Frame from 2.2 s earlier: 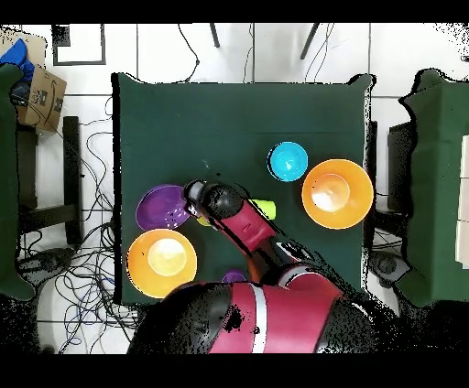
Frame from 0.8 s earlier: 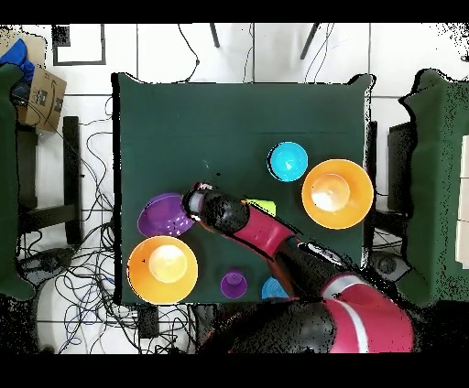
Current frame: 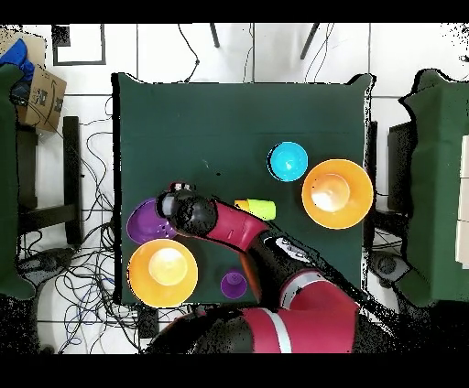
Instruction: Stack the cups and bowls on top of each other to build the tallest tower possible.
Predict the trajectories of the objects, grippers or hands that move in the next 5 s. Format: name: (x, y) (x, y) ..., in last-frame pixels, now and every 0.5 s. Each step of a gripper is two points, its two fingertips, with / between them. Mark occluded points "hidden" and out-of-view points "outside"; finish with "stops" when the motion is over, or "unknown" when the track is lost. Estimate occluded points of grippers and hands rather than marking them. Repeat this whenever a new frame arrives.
purple bowl: (155, 220) (181, 211) (207, 204) (217, 192) (223, 185) (243, 189) (258, 192) (269, 192) (276, 194) (273, 198) (265, 200)
nested green and orange cups: (256, 209) hidden (272, 218) (273, 222) stops
gripper: (175, 197)/(175, 197) (196, 189)/(196, 189) (221, 179)/(221, 179) (228, 163)/(228, 163) (232, 151)/(232, 151) (254, 156)/(254, 156) (269, 161)/(269, 161) (283, 158)/(283, 158) (293, 162)/(293, 162) (287, 167)/(287, 167) (280, 170)/(280, 170)

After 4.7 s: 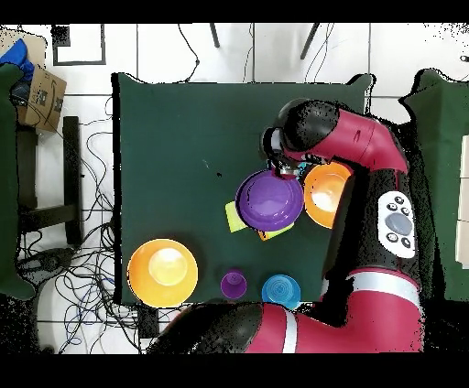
purple bowl: (270, 201) (262, 200) (259, 197) (264, 186) (274, 170) (283, 160) (289, 155) (298, 149) (316, 149) (331, 150) (323, 148)
gripper: (283, 170)/(283, 170) (274, 167)/(274, 167) (269, 166)/(269, 166) (276, 154)/(276, 154) (288, 136)/(288, 136) (294, 128)/(294, 128) (298, 120)/(298, 120) (307, 113)/(307, 113) (324, 114)/(324, 114) (337, 115)/(337, 115) (330, 113)/(330, 113)

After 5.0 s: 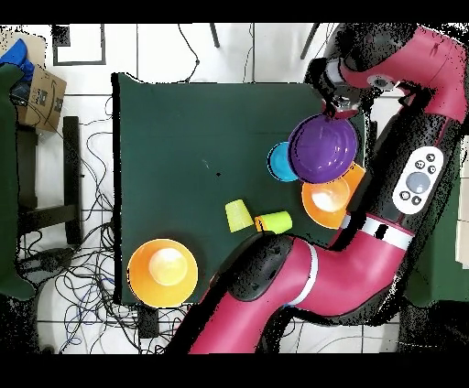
purple bowl: (323, 148) (316, 147) (300, 148) (280, 153) (270, 156) (266, 155) (262, 150) (264, 142) (266, 146) (269, 145) (273, 143)
gripper: (330, 113)/(330, 113) (322, 112)/(322, 112) (301, 113)/(301, 113) (275, 120)/(275, 120) (267, 120)/(267, 120) (264, 118)/(264, 118) (259, 113)/(259, 113) (261, 106)/(261, 106) (264, 110)/(264, 110) (268, 111)/(268, 111) (274, 107)/(274, 107)

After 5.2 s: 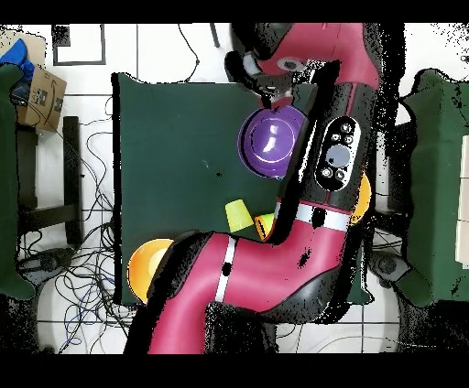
purple bowl: (275, 142) (281, 141) (284, 141) (286, 142) (281, 142) (268, 141) (259, 140) (256, 138) (261, 134) (282, 130) (298, 129)
gripper: (277, 105)/(277, 105) (283, 103)/(283, 103) (287, 104)/(287, 104) (290, 105)/(290, 105) (283, 105)/(283, 105) (268, 105)/(268, 105) (258, 104)/(258, 104) (254, 102)/(254, 102) (263, 99)/(263, 99) (288, 93)/(288, 93) (300, 95)/(300, 95)

